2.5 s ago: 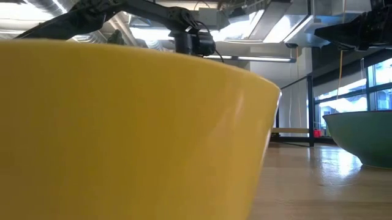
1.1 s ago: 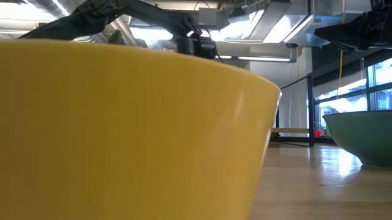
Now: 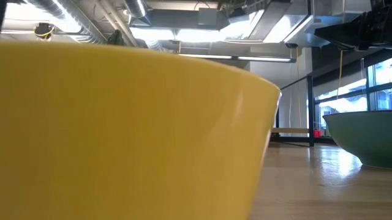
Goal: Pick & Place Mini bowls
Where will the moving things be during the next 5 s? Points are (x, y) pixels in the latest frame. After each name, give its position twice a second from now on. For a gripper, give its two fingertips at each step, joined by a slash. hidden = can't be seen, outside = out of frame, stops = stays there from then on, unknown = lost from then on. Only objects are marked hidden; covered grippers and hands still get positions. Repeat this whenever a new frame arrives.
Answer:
robot's left gripper: outside outside outside outside outside outside outside outside (114, 12)/(111, 9) (112, 10)/(104, 2) outside
robot's right gripper: (315, 27)/(315, 27) (315, 27)/(315, 28) (315, 28)/(315, 28) (315, 28)/(315, 28) (318, 22)/(318, 23) (330, 5)/(329, 5) outside outside outside stops

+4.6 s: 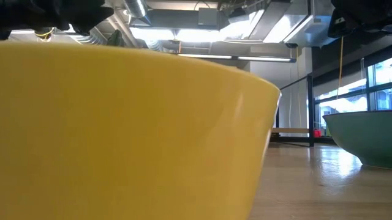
robot's left gripper: (111, 8)/outside outside outside outside outside outside outside outside outside outside outside
robot's right gripper: outside outside outside outside (321, 2)/(321, 3) (321, 2)/(321, 3) (321, 2)/(321, 3) (321, 2)/(321, 3) (321, 2)/(321, 3) (321, 2)/(321, 2) (321, 6)/(321, 7)

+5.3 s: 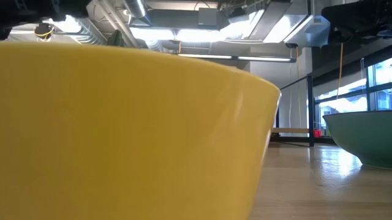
robot's right gripper: (321, 5)/(321, 5) outside outside outside (214, 62)/(209, 59) (207, 106)/(200, 103) (211, 122)/(205, 118) (212, 125)/(209, 123) (212, 109)/(212, 109) (213, 42)/(213, 42) (221, 66)/(221, 66)

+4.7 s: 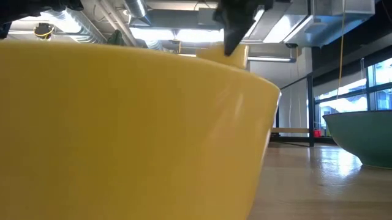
robot's right gripper: (224, 49)/(224, 49) (226, 77)/(226, 77) (227, 87)/(227, 87) (224, 95)/(224, 95) (224, 99)/(224, 99) (225, 99)/(225, 99) (225, 87)/(226, 87) (210, 23)/(210, 23) outside outside outside

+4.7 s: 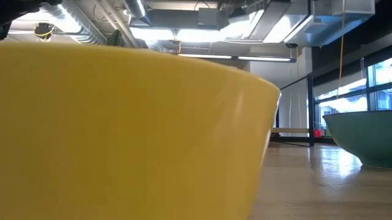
robot's left gripper: outside outside (105, 1)/(105, 1) (112, 30)/(112, 30) (112, 32)/(112, 31) (110, 23)/(109, 18) (108, 12)/(107, 12) (107, 10)/(107, 10) stops
robot's right gripper: outside outside outside outside outside outside/(316, 2) outside (340, 18)/(337, 20) (353, 48)/(350, 50) (371, 77)/(350, 83) (355, 92)/(334, 96)

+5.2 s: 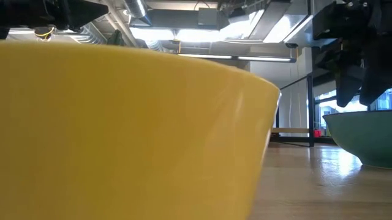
green bowl: (381, 138) (381, 138) (381, 138) (381, 138) (361, 108) (339, 51) (317, 1) (285, 3) (253, 6) (237, 37) hidden
robot's right gripper: (354, 93)/(334, 97) (359, 111)/(336, 111) (362, 126)/(338, 123) (363, 126)/(349, 125) (348, 120)/(345, 120) (304, 18)/(304, 18) outside outside outside (247, 30)/(247, 30) (251, 74)/(251, 74)

